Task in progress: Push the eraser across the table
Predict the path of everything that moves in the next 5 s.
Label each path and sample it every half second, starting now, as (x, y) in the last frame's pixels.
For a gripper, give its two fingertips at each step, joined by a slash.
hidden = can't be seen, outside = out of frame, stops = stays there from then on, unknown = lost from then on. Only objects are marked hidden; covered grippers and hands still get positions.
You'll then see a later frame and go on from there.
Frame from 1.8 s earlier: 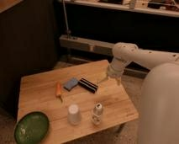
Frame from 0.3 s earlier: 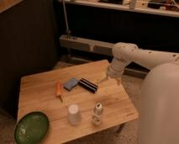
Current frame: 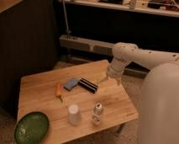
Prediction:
robot's right gripper: (98, 83)/(115, 84) (97, 79)/(115, 78) (102, 64)/(110, 64) (104, 61)/(106, 61) (105, 63)/(107, 63) (101, 68)/(102, 68) (97, 74)/(98, 74) (94, 81)/(96, 81) (94, 84)/(96, 83) (95, 82)/(97, 81) (95, 82)/(97, 81)

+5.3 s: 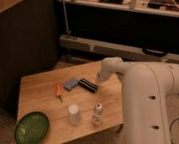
robot's right gripper: (95, 82)/(97, 82) (95, 83)/(97, 83) (96, 85)/(97, 85) (97, 84)/(99, 83) (97, 84)/(98, 83) (94, 85)/(96, 85) (89, 88)/(91, 87) (87, 86)/(89, 85) (86, 85)/(88, 84) (91, 80)/(92, 80) (90, 82)/(92, 82)

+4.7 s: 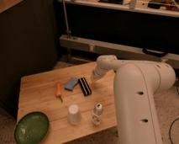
black striped eraser: (85, 87) (85, 87) (84, 87) (78, 85) (72, 85) (67, 85) (64, 83) (62, 81) (61, 80) (56, 79) (56, 79)
blue sponge: (72, 84) (72, 84) (72, 84) (70, 84) (66, 82) (62, 80) (59, 79) (56, 79) (55, 78) (50, 77) (50, 77)
orange toy carrot: (59, 91) (59, 91) (59, 91) (59, 91) (57, 91) (54, 92) stops
robot's right gripper: (91, 80)/(93, 79) (90, 84)/(92, 84) (87, 86)/(88, 85) (81, 85)/(83, 85) (75, 86)/(77, 85) (70, 85)/(72, 85) (68, 83)/(69, 82) (65, 81)/(67, 80) (64, 80)/(65, 79) (60, 75)/(62, 74) (58, 76)/(59, 75)

